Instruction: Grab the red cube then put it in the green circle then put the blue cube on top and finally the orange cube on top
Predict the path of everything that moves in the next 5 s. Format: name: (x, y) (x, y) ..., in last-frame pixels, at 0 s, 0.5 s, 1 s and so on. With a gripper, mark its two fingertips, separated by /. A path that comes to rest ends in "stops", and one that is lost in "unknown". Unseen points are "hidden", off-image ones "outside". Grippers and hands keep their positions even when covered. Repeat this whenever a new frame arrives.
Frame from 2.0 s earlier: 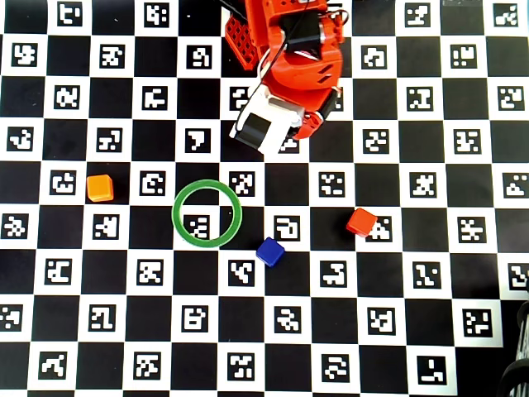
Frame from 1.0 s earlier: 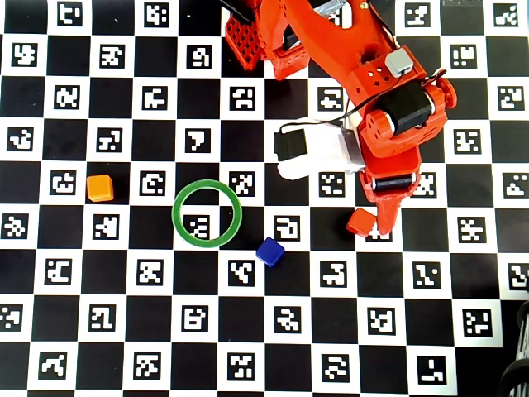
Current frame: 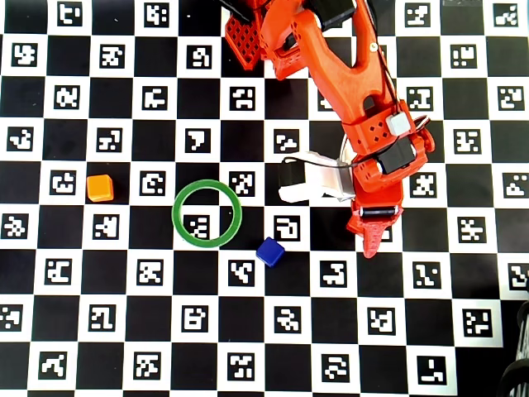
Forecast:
red robot gripper: (369, 203)/(369, 256) (368, 206)/(361, 260) (368, 208)/(353, 264) (367, 211)/(345, 267) (365, 209)/(355, 245) (323, 205)/(319, 231) (239, 199)/(236, 226) (206, 196)/(205, 222) (206, 198)/(206, 222) (206, 199)/(207, 223) (206, 198)/(207, 227)

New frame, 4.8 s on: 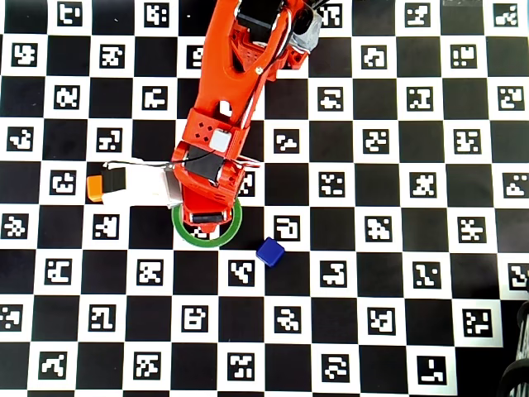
red robot gripper: (206, 199)/(207, 223) (206, 197)/(207, 233) (207, 195)/(207, 242) (244, 203)/(242, 267) (272, 222)/(272, 280) (276, 230)/(268, 284) (277, 235)/(255, 287) (277, 239)/(246, 286) (276, 240)/(255, 274) (276, 241)/(263, 261) (241, 220)/(233, 243)

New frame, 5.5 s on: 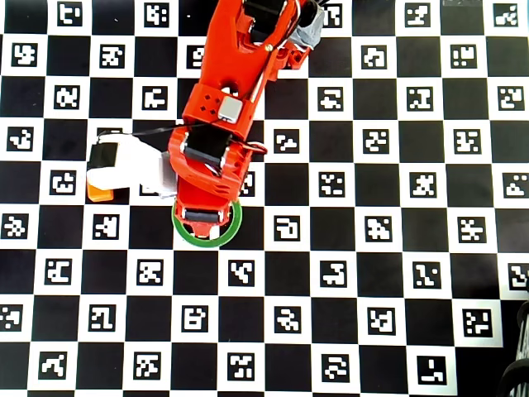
red robot gripper: (205, 198)/(203, 225) (206, 197)/(205, 224) (206, 197)/(207, 222) (207, 196)/(210, 221) (206, 192)/(211, 235) (179, 183)/(179, 243) (125, 174)/(125, 236) (101, 173)/(102, 230) (99, 175)/(100, 230) (98, 177)/(99, 223) (98, 177)/(99, 207)

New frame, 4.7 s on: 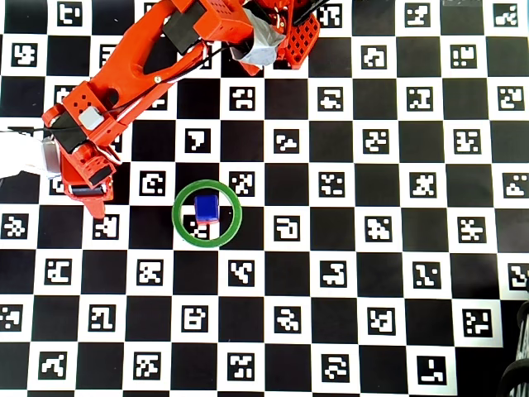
red robot gripper: (98, 177)/(99, 218) (98, 177)/(99, 200) (104, 166)/(105, 191) (128, 169)/(130, 195) (166, 181)/(168, 207) (203, 192)/(206, 218) (204, 193)/(206, 220) (203, 191)/(205, 218) (207, 188)/(208, 219) (225, 173)/(224, 224) (242, 157)/(241, 229)

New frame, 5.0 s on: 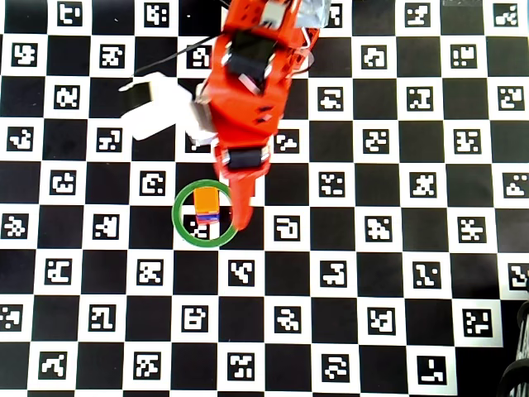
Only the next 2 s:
red robot gripper: (242, 157)/(241, 229) (258, 152)/(261, 189) (274, 147)/(282, 149) (278, 135)/(283, 136) (278, 135)/(283, 136)

